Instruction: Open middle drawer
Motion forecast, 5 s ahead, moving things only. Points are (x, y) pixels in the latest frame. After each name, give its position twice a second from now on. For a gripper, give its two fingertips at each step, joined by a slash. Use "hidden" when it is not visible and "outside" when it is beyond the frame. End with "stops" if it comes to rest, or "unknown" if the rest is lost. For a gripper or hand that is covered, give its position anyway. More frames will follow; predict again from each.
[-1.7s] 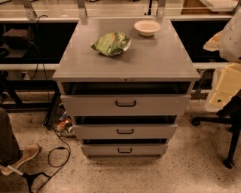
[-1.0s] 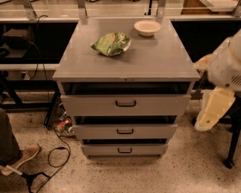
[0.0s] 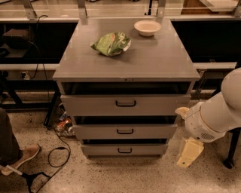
robot gripper: (176, 111)/(181, 166) (173, 116)/(177, 169) (167, 120)/(169, 168) (161, 124)/(159, 166) (157, 132)/(155, 170) (156, 131)/(154, 169) (155, 129)/(152, 165) (152, 125)/(149, 161) (147, 120)/(146, 155) (144, 117)/(144, 151) (145, 118)/(145, 148)

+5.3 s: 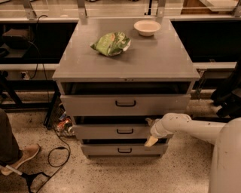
grey drawer with black handle: (125, 128) (125, 129) (125, 131) (125, 131) (125, 132) stops
robot gripper: (146, 119)/(145, 146) (148, 123)/(147, 141) (149, 126)/(148, 138) (149, 126)/(148, 138) (149, 127)/(148, 139) (150, 128)/(149, 140) (150, 128)/(149, 140) (150, 128)/(149, 140) (150, 129)/(149, 141) (151, 128)/(150, 144) (153, 124)/(153, 156)

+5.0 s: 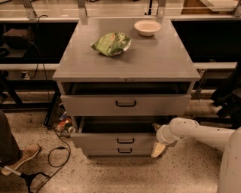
grey drawer with black handle: (125, 134) (125, 134) (125, 134) (125, 135) (125, 138) (126, 142) (126, 145) stops
robot gripper: (153, 124)/(153, 156) (153, 123)/(152, 157) (153, 127)/(152, 156) (154, 132)/(153, 153) (155, 138)/(154, 149) (161, 148)/(159, 157) (165, 154)/(164, 162) (165, 155)/(164, 162) (165, 155)/(164, 162) (165, 155)/(164, 162) (165, 154)/(163, 168)

